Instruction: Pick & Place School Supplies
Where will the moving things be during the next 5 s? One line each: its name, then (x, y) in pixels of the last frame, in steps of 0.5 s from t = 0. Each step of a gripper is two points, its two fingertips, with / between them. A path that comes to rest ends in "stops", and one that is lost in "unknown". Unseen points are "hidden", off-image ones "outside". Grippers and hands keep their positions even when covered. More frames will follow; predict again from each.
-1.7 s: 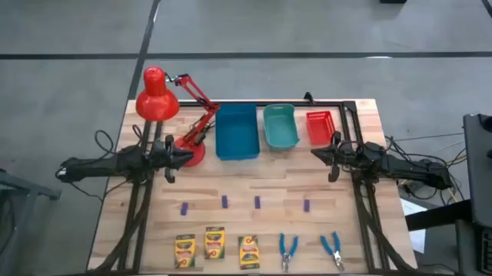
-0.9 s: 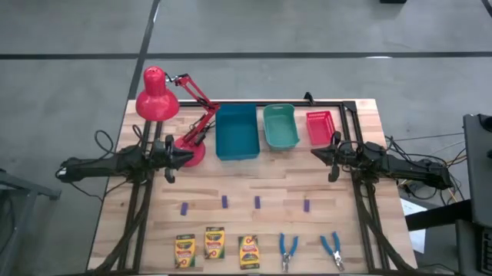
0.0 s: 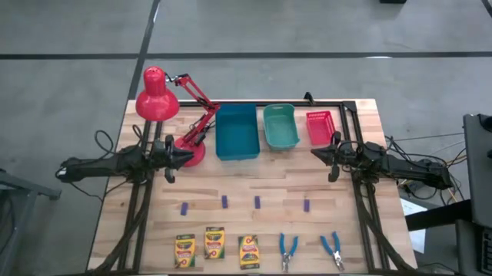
robot's left gripper: (196, 155)/(196, 158) (196, 155)/(196, 158) (196, 155)/(196, 158) (196, 156)/(196, 159) (194, 156)/(193, 159) (186, 154)/(185, 157) (182, 154)/(182, 159) (182, 159)/(180, 166) (174, 154)/(172, 162) (185, 163)/(182, 170) (189, 175)/(186, 184)

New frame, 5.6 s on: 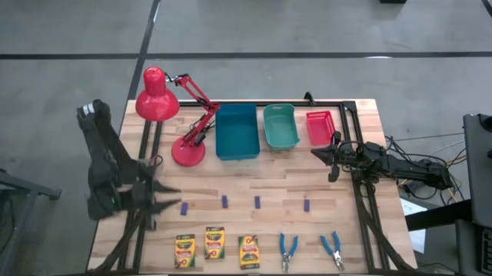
robot's left gripper: (181, 192)/(181, 200) (186, 220)/(185, 228) (180, 244)/(179, 250) (174, 250)/(178, 251) (168, 255)/(173, 255) (176, 249)/(180, 249) (173, 250)/(178, 251) (177, 251)/(181, 252) (191, 233)/(192, 240) (177, 249)/(176, 256) (173, 255)/(169, 263)

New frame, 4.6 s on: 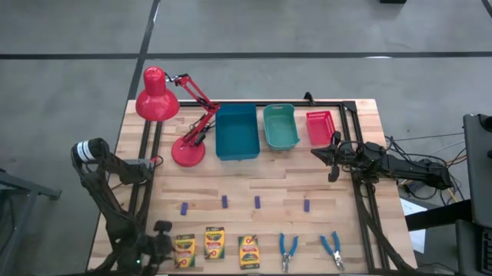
robot's right gripper: (310, 151)/(310, 151) (310, 151)/(310, 151) (310, 151)/(310, 151) (310, 151)/(310, 151) (310, 151)/(310, 151) (310, 151)/(310, 151) (314, 147)/(314, 147) (314, 163)/(314, 163) (291, 161)/(291, 161) (253, 189)/(253, 189) (212, 224)/(212, 224)

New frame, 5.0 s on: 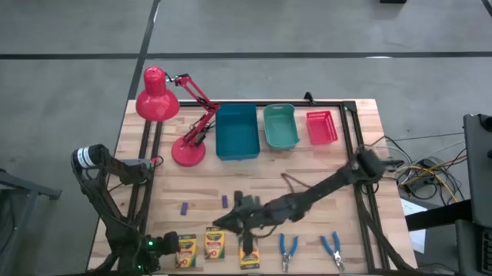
robot's left gripper: (179, 251)/(175, 252) (179, 251)/(175, 252) (179, 251)/(175, 253) (179, 251)/(175, 252) (179, 251)/(175, 252) (179, 251)/(175, 252) (179, 251)/(175, 252) (180, 251)/(176, 252) (182, 251)/(178, 253) (188, 243)/(187, 251) (189, 240)/(187, 247)
robot's right gripper: (212, 224)/(212, 224) (192, 237)/(192, 237) (190, 239)/(190, 239) (204, 235)/(204, 235) (214, 238)/(214, 238) stops

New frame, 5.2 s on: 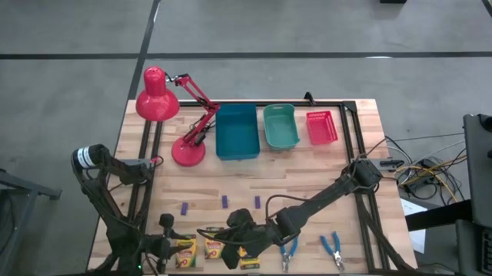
yellow crayon box: (186, 251) (186, 251) (186, 250) (189, 240) (199, 216) (207, 210) (215, 210) stops
small purple block: (184, 209) (184, 209) (184, 209) (184, 209) hidden hidden (184, 197) hidden hidden hidden hidden
robot's left gripper: (189, 240)/(188, 248) (186, 250)/(184, 258) (188, 246)/(186, 253) (189, 231)/(188, 238) (198, 205)/(199, 211) (212, 205)/(212, 211) (218, 206)/(219, 211) (202, 198)/(204, 201) (202, 187)/(204, 190) (203, 189)/(208, 194) (194, 190)/(199, 196)
robot's right gripper: (215, 237)/(215, 237) (215, 237)/(215, 237) (217, 236)/(217, 236) (217, 236)/(217, 236) (217, 236)/(217, 236) (217, 235)/(217, 235) (218, 234)/(218, 234) (226, 229)/(226, 229) (227, 221)/(227, 221) (218, 218)/(218, 218) (211, 205)/(211, 205)

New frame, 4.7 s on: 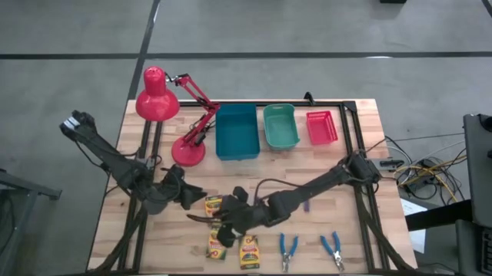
robot's left gripper: (201, 189)/(206, 194) (192, 195)/(197, 201) (201, 195)/(203, 195) (201, 191)/(203, 191) (200, 196)/(204, 196) (203, 207)/(208, 208) (202, 211)/(208, 212) (199, 210)/(206, 210) (201, 210)/(208, 210) (206, 212)/(212, 212) (206, 212)/(212, 212)
robot's right gripper: (213, 214)/(213, 214) (210, 202)/(210, 202) (211, 209)/(211, 209) (220, 207)/(220, 207) (223, 208)/(223, 208) (221, 210)/(221, 210) (218, 215)/(218, 215) (220, 214)/(220, 214) stops

